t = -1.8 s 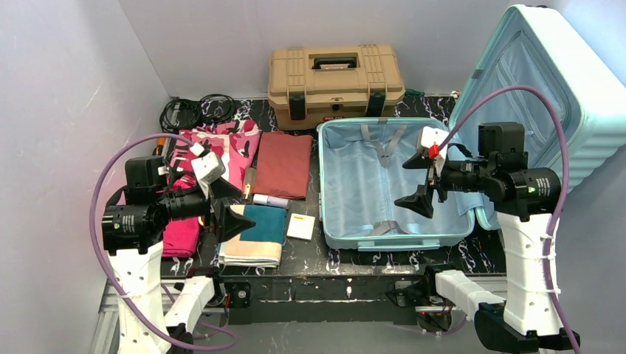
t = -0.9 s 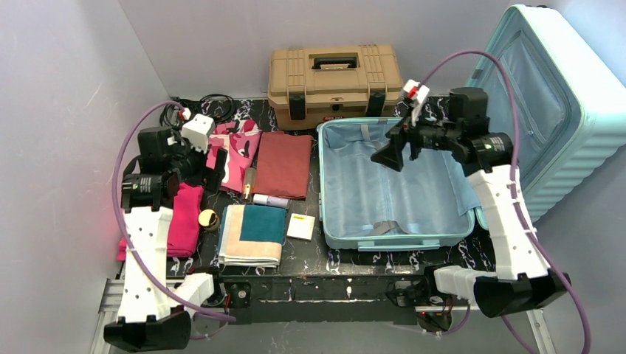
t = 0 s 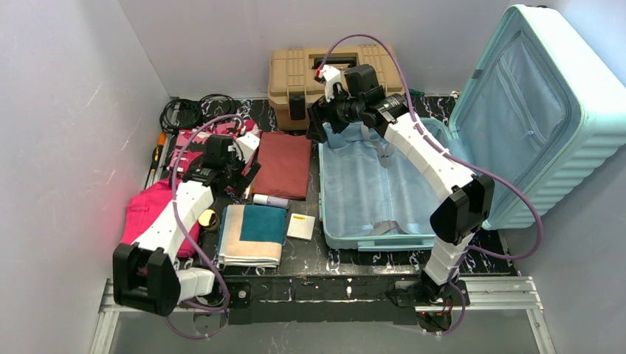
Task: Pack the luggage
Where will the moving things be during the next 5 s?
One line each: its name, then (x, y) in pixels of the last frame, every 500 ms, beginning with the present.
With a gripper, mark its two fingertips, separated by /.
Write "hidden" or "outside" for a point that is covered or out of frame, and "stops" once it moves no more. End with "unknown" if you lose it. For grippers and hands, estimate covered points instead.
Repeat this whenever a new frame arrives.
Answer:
left gripper: (241, 195)/(259, 165) (251, 174)/(264, 147) (252, 175)/(266, 150) (252, 176)/(269, 153) (254, 177)/(272, 155) (254, 178)/(271, 155) (251, 173)/(264, 153) (241, 168)/(250, 150) (233, 166)/(241, 147) (238, 166)/(241, 147) (244, 167)/(243, 149)
right gripper: (306, 137)/(311, 111) (318, 143)/(317, 118) (318, 144)/(317, 119) (319, 145)/(317, 121) (319, 146)/(317, 121) (311, 137)/(312, 112) (291, 135)/(293, 107) (273, 134)/(278, 103) (259, 139)/(270, 108) (250, 147)/(265, 116) (246, 152)/(262, 123)

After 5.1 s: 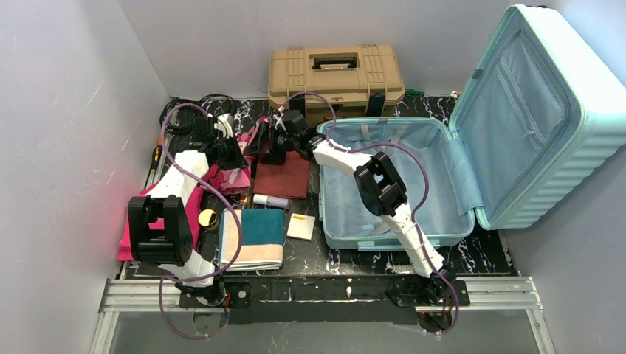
pink camouflage garment: (223, 158) (227, 161) (229, 163) (230, 163) (231, 163) (239, 164) (269, 164) (308, 165) (341, 158) (368, 170) (385, 175)
left gripper: (246, 167)/(244, 150) (251, 170)/(248, 150) (256, 165)/(250, 140) (230, 160)/(223, 141) (205, 164)/(205, 152) (192, 170)/(197, 160) stops
right gripper: (246, 154)/(261, 125) (248, 155)/(260, 125) (254, 161)/(258, 131) (247, 169)/(251, 159) (244, 166)/(247, 162) (246, 155)/(249, 151) (275, 149)/(277, 145) (315, 157)/(317, 152) (359, 158)/(361, 154) (390, 171)/(391, 166) (408, 178)/(409, 173)

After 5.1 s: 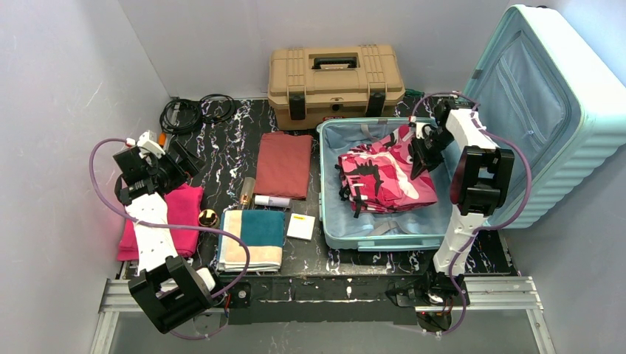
left gripper: (195, 174)/(201, 163) (196, 174)/(202, 163) (197, 174)/(202, 162) (197, 175)/(203, 163) (197, 176)/(204, 164) (197, 178)/(204, 165) (197, 183)/(204, 169) (197, 188)/(204, 174) (197, 197)/(203, 182) (194, 202)/(201, 187) (192, 202)/(199, 189)
right gripper: (411, 179)/(412, 174) (418, 179)/(416, 164) (414, 171)/(410, 151) (392, 165)/(389, 158) (370, 173)/(365, 165) (365, 160)/(361, 155) (364, 175)/(359, 169) (362, 190)/(357, 183) (358, 192)/(352, 181) (342, 172)/(339, 154) (325, 159)/(326, 135)

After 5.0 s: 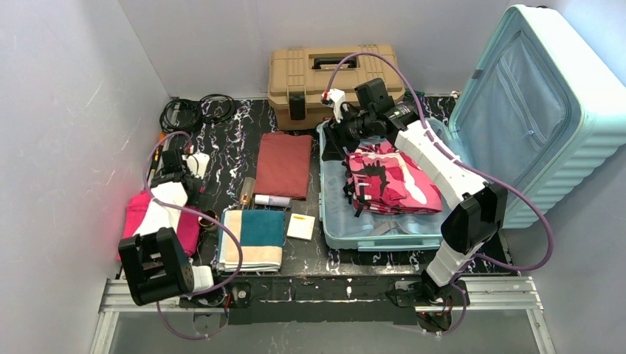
folded hot pink garment: (160, 222) (160, 222) (160, 222) (166, 209) (176, 199) (191, 192) (205, 186) (209, 186) (211, 186) stops
left gripper: (192, 202)/(199, 189) (196, 206)/(202, 193) (195, 207)/(202, 194) (192, 186)/(199, 175) (195, 172)/(202, 161) (210, 167)/(217, 157) (225, 164)/(233, 154) (229, 164)/(236, 153) (230, 164)/(237, 152) (231, 163)/(238, 151) (230, 159)/(238, 143)
right gripper: (325, 159)/(326, 135) (324, 159)/(325, 133) (321, 157)/(323, 130) (294, 152)/(301, 125) (269, 154)/(279, 126) (248, 167)/(257, 138) (232, 176)/(240, 146) (229, 177)/(238, 147) stops

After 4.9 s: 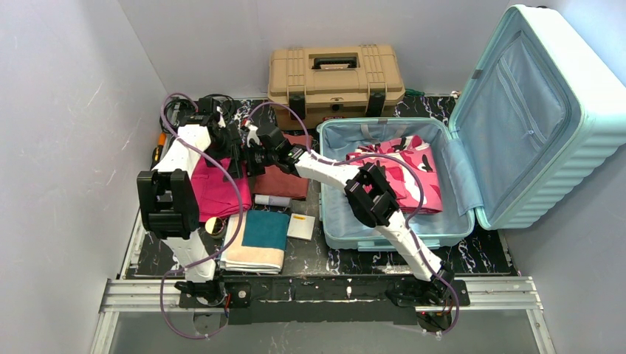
folded hot pink garment: (215, 186) (217, 185) (217, 185) (224, 183) (257, 174) (308, 171) (346, 168) (374, 170) (376, 166) (366, 155) (365, 156)
left gripper: (233, 161)/(240, 145) (209, 143)/(226, 134) (190, 149)/(199, 139) (181, 166)/(187, 157) (170, 176)/(179, 168) stops
right gripper: (227, 179)/(236, 150) (226, 183)/(237, 151) (238, 182)/(242, 176) (240, 178)/(243, 173) (260, 160)/(263, 155) (322, 163)/(325, 158) (367, 165)/(369, 160) (395, 166)/(397, 161) (387, 156)/(389, 151) (367, 141)/(369, 136) (366, 143)/(368, 138)

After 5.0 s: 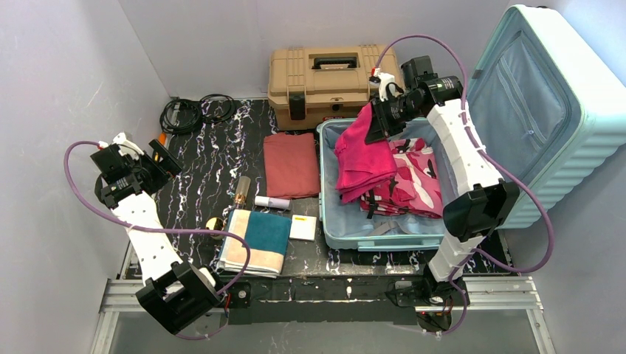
folded hot pink garment: (365, 156) (376, 159) (390, 162) (392, 172) stops
left gripper: (172, 178)/(181, 170) (171, 178)/(180, 170) (170, 178)/(179, 170) (170, 177)/(180, 169) (170, 177)/(180, 169) (170, 178)/(180, 170) (181, 183)/(190, 174) (205, 185)/(214, 177) (233, 177)/(239, 166) (258, 168)/(259, 150) (272, 159)/(269, 140)
right gripper: (366, 143)/(368, 138) (379, 146)/(381, 141) (406, 148)/(408, 141) (422, 147)/(416, 122) (426, 175)/(421, 162) (432, 183)/(428, 177) (432, 183)/(428, 175) (426, 190)/(420, 177) (409, 165)/(402, 141) (360, 152)/(364, 127) (325, 146)/(333, 118)

